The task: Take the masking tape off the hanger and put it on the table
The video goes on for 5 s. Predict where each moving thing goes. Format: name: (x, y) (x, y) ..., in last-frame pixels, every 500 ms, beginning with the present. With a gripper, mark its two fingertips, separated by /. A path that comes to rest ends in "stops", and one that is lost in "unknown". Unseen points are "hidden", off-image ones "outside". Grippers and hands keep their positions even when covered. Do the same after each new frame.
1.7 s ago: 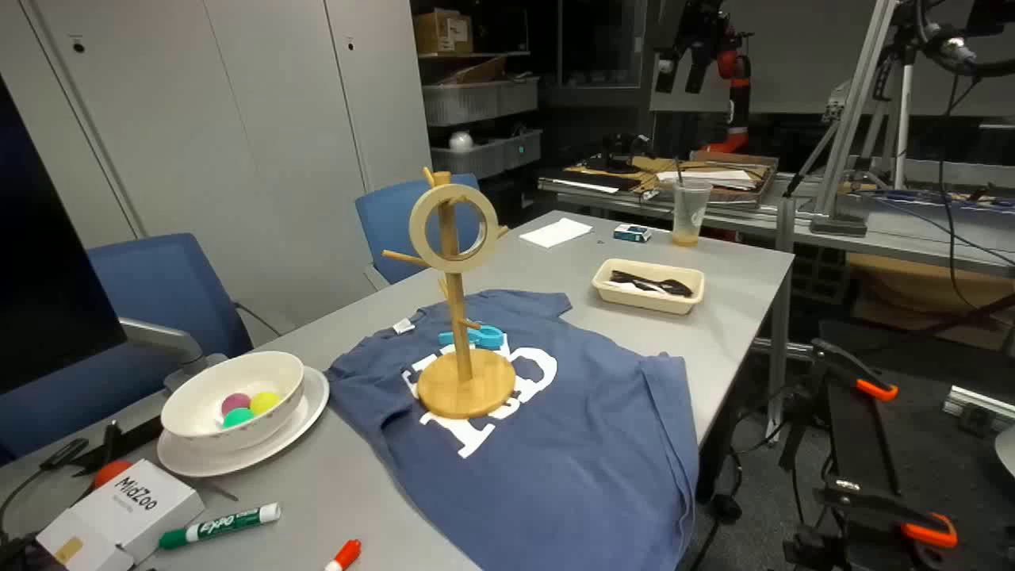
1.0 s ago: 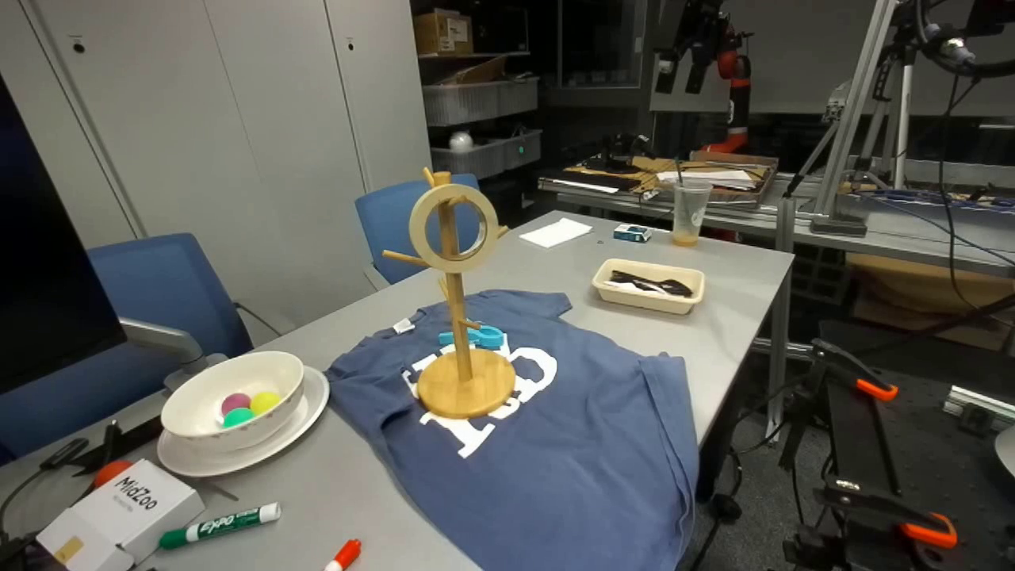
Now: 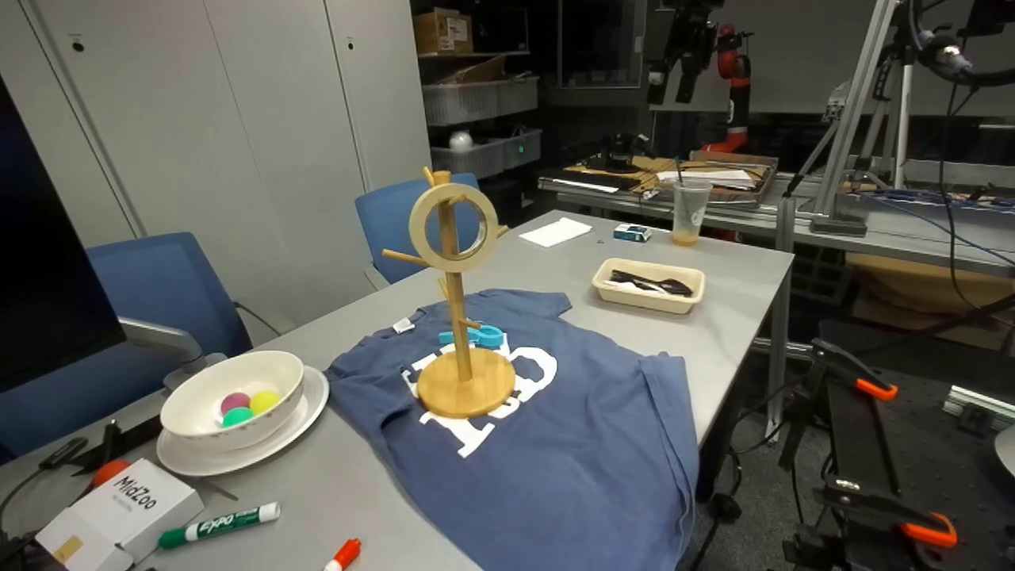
gripper: (682, 102)/(655, 104) (674, 112)/(648, 116) (669, 125)/(644, 131) (654, 138)/(633, 148) (649, 140)/(632, 147) (651, 142)/(634, 152) (628, 171)/(610, 197) (591, 192)/(563, 217) (573, 198)/(541, 221) (574, 197)/(542, 222) (562, 202)/(525, 228)

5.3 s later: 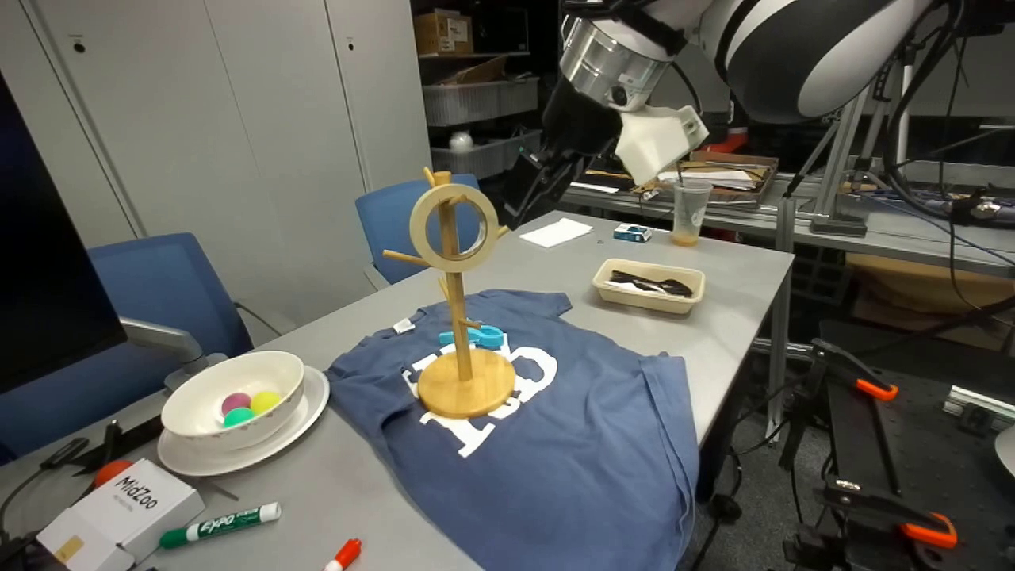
beige masking tape roll: (454, 228) (454, 228) (454, 228) (454, 228) (454, 228) (459, 224) (463, 221) (460, 225) (465, 209) (492, 224) (522, 244)
gripper: (548, 198)/(509, 222) (527, 196)/(487, 222) (521, 209)/(482, 237) (519, 211)/(480, 237) (515, 207)/(478, 230) (503, 214)/(487, 224) (495, 211)/(485, 216) (493, 216)/(484, 222) (498, 204)/(489, 208) (514, 200)/(505, 204) (545, 228)/(537, 234)

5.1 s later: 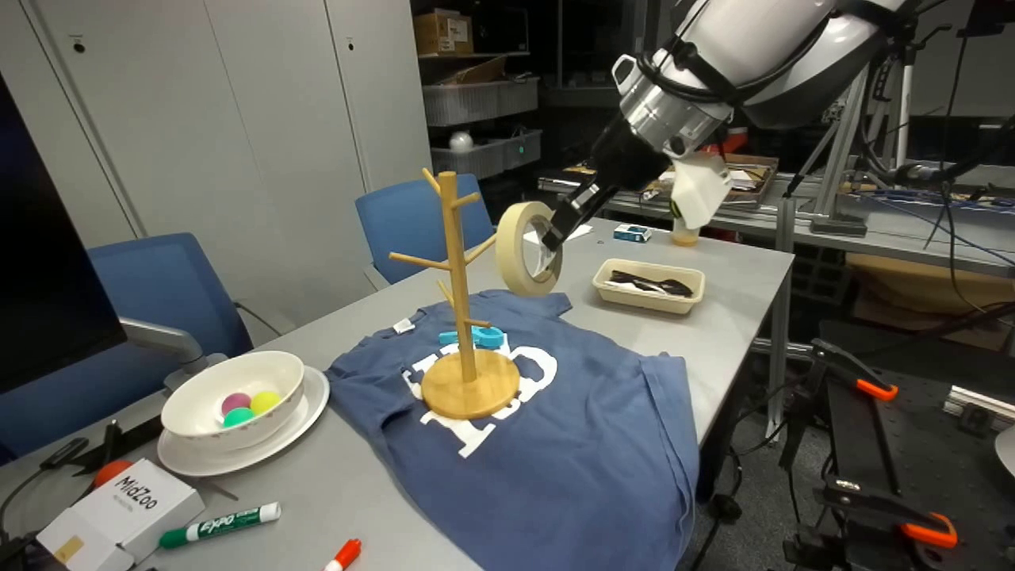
beige masking tape roll: (530, 249) (596, 323) (602, 343) (580, 328) (580, 341) (588, 377) (592, 401) stops
gripper: (556, 239)/(549, 245) (620, 304)/(615, 313) (632, 331)/(627, 340) (597, 295)/(591, 304) (599, 314)/(593, 323) (613, 351)/(607, 360) (618, 355)/(606, 371) (619, 335)/(592, 368) (601, 299)/(572, 328) (602, 233)/(575, 258) (612, 171)/(587, 188)

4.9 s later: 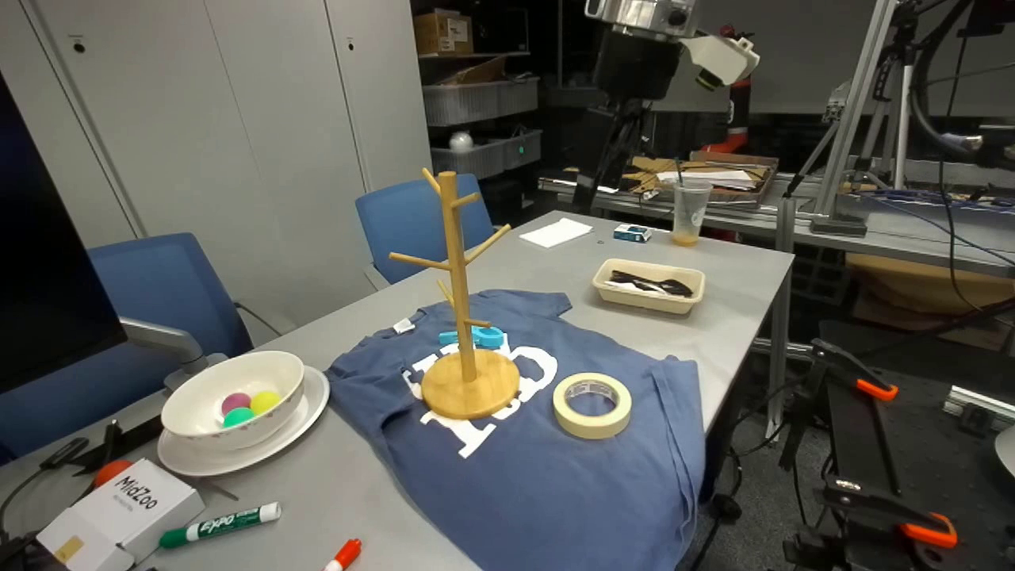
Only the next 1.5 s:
gripper: (608, 184)/(583, 203) (619, 159)/(596, 173) stops

